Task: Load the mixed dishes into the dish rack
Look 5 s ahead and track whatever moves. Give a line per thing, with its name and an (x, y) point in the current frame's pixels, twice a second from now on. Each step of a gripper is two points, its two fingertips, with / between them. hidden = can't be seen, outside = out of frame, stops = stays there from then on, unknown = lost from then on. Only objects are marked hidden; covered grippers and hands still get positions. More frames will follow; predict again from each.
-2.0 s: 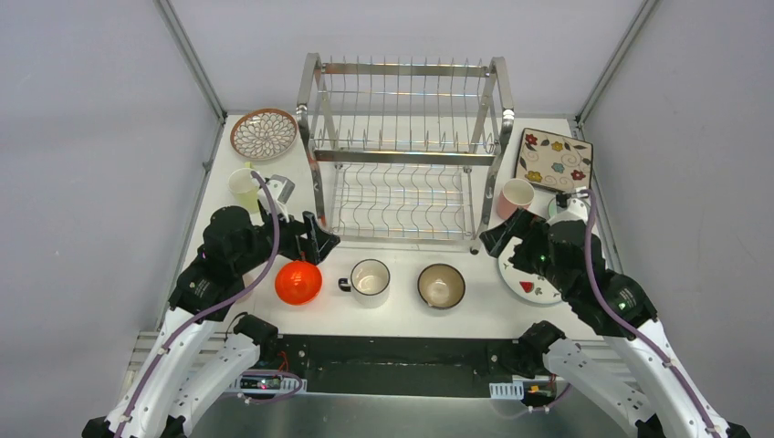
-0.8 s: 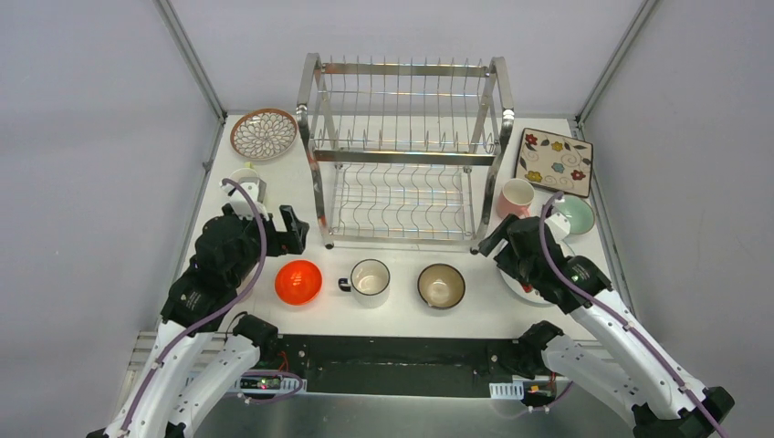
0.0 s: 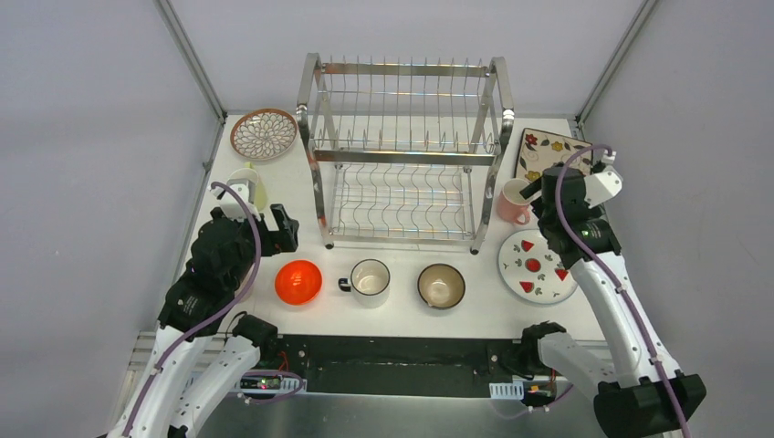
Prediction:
pink mug: (514, 201) (514, 201) (515, 202) (521, 203) (512, 226) (470, 255) (422, 261) (386, 252) (350, 249) hidden hidden
robot's left gripper: (260, 220)/(296, 219) (258, 220)/(295, 219) (261, 221)/(298, 220) (287, 223)/(320, 228) (314, 228)/(340, 236) (327, 228)/(348, 237) (331, 226)/(349, 234) (333, 225)/(350, 230) (332, 228)/(344, 231) (324, 230)/(335, 231) (322, 239)/(323, 240)
robot's right gripper: (536, 188)/(559, 213) (530, 187)/(545, 197) (524, 193)/(533, 198) (540, 205)/(540, 205) (533, 224)/(533, 224) (489, 254)/(489, 254) (438, 255)/(438, 255) (401, 243)/(402, 243) (365, 235)/(365, 235) (354, 228)/(354, 228) (340, 231)/(343, 229)

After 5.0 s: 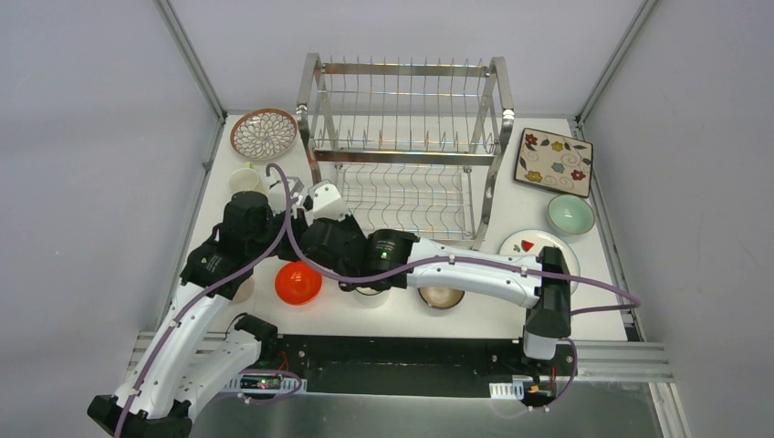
pink mug: hidden hidden hidden (340, 230) (341, 233) (343, 236) (345, 237) (347, 236) (369, 242) (382, 240) (387, 231)
robot's left gripper: (322, 241)/(323, 241) (321, 239)/(322, 239) (326, 223)/(327, 224) (320, 216)/(321, 217) (326, 220)/(327, 221) (327, 223)/(328, 224) (328, 224)/(329, 225) (326, 219)/(331, 227) (311, 213)/(335, 242) (292, 206)/(324, 224) (274, 210)/(310, 222)
robot's right gripper: (339, 232)/(343, 230) (347, 246)/(373, 233) (360, 255)/(383, 250) (346, 253)/(358, 258) (335, 252)/(342, 260) (339, 261)/(340, 263) (341, 262)/(342, 267) (341, 265)/(341, 266) (361, 263)/(363, 264) (393, 273)/(396, 272) (404, 251)/(407, 250)

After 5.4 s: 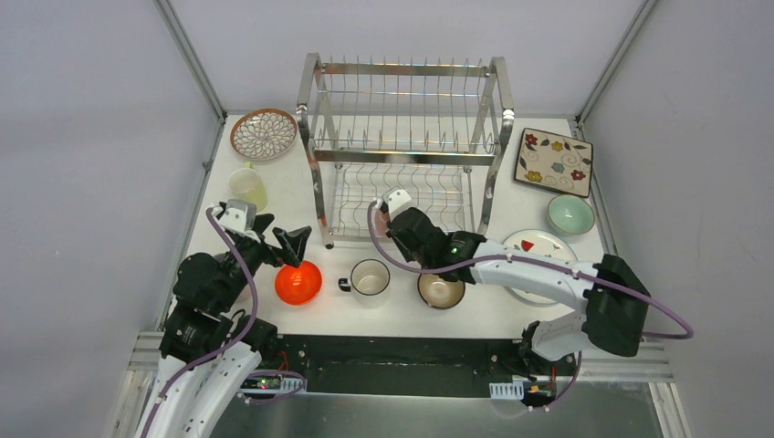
pink mug: (391, 223) (383, 218) hidden hidden hidden hidden (432, 178) (439, 171) (447, 166) stops
robot's right gripper: (403, 237)/(406, 235) (400, 226)/(403, 224) (411, 217)/(414, 215) (420, 208)/(424, 207) (418, 207)/(427, 205) (423, 203)/(427, 202) (431, 191)/(435, 191) (437, 185)/(441, 185) (443, 180)/(452, 181) (441, 184)/(455, 186) (433, 206)/(449, 205)

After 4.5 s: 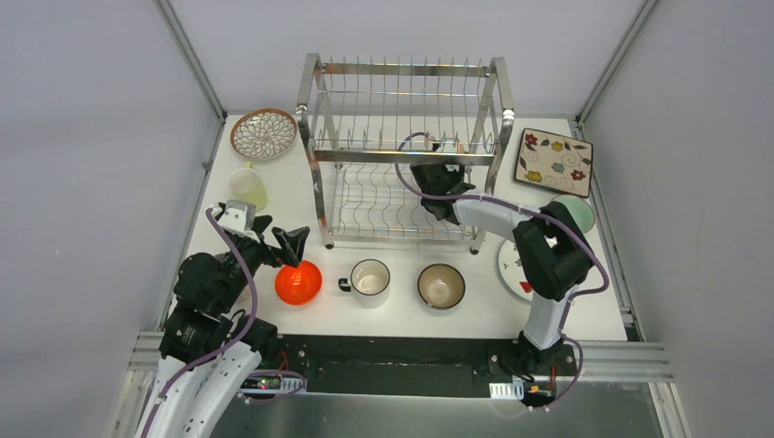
robot's right gripper: (440, 185)/(455, 186) (433, 206)/(449, 205) (432, 240)/(447, 237) (421, 262)/(434, 255) (445, 211)/(461, 203) (527, 176)/(550, 177) (553, 181)/(573, 187) (563, 201)/(577, 212) (578, 216)/(586, 230) (576, 221)/(582, 235) (572, 227)/(576, 236)

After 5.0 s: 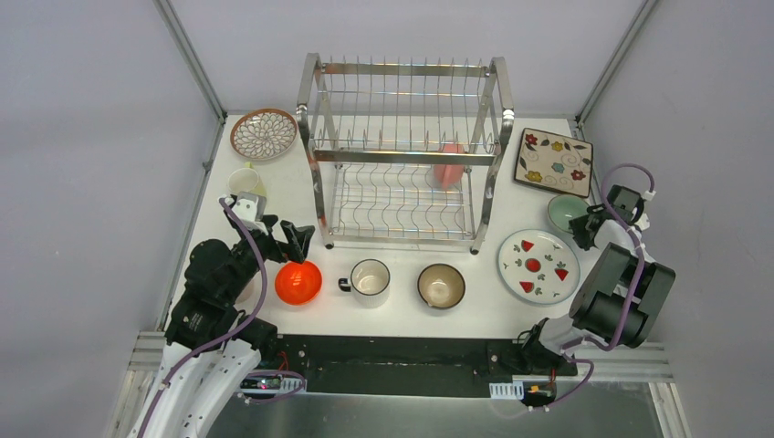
pale green bowl: (570, 214) (567, 211) (562, 212) (551, 217) (532, 228) (512, 239) (482, 247) (445, 257) (410, 257) (381, 249) (366, 248)
robot's left gripper: (277, 214)/(313, 223) (277, 214)/(313, 223) (277, 214)/(313, 223) (279, 214)/(314, 225) (279, 214)/(314, 225) (281, 215)/(316, 226) (286, 217)/(319, 225) (303, 224)/(331, 228) (320, 230)/(343, 231) (338, 242)/(354, 239) (346, 243)/(351, 242)
robot's right gripper: (573, 228)/(576, 235) (574, 232)/(575, 233) (578, 229)/(578, 231) (567, 232)/(568, 234) (540, 247)/(542, 248) (529, 253)/(531, 254) (506, 256)/(507, 257) (476, 257)/(477, 258) (418, 250)/(420, 250) (397, 243)/(399, 243) (382, 245)/(384, 245)

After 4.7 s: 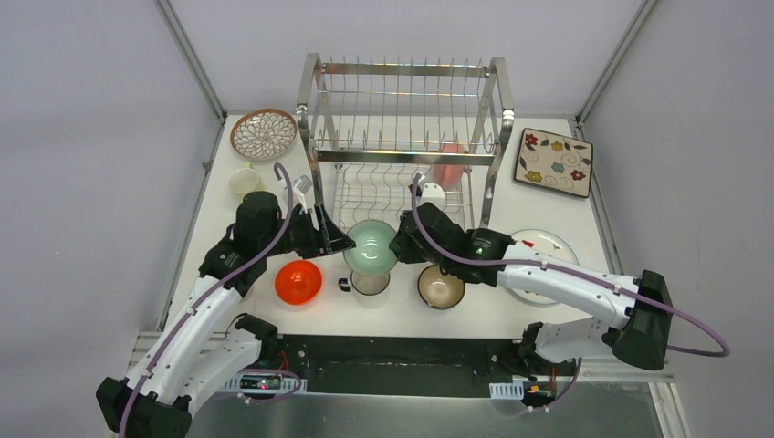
pale green bowl: (371, 247) (363, 248) (354, 249) (357, 244) (360, 240) (360, 238) (360, 238) (371, 240) (386, 242) (399, 237) (411, 227)
robot's left gripper: (343, 244)/(356, 240) (344, 247)/(345, 247) (341, 248)/(342, 248) (348, 242)/(349, 242) (350, 239)/(351, 239) (351, 240)/(352, 240) (351, 241)/(352, 240) (348, 239)/(356, 235) (339, 238)/(361, 232) (315, 224)/(344, 226) (301, 220)/(334, 226)
robot's right gripper: (392, 244)/(394, 244) (378, 242)/(380, 242) (354, 251)/(384, 249) (355, 244)/(380, 249) (357, 243)/(375, 248) (361, 245)/(376, 250) (363, 243)/(378, 248) (374, 239)/(389, 246) (386, 247)/(405, 252) (398, 241)/(420, 243) (410, 231)/(434, 229)

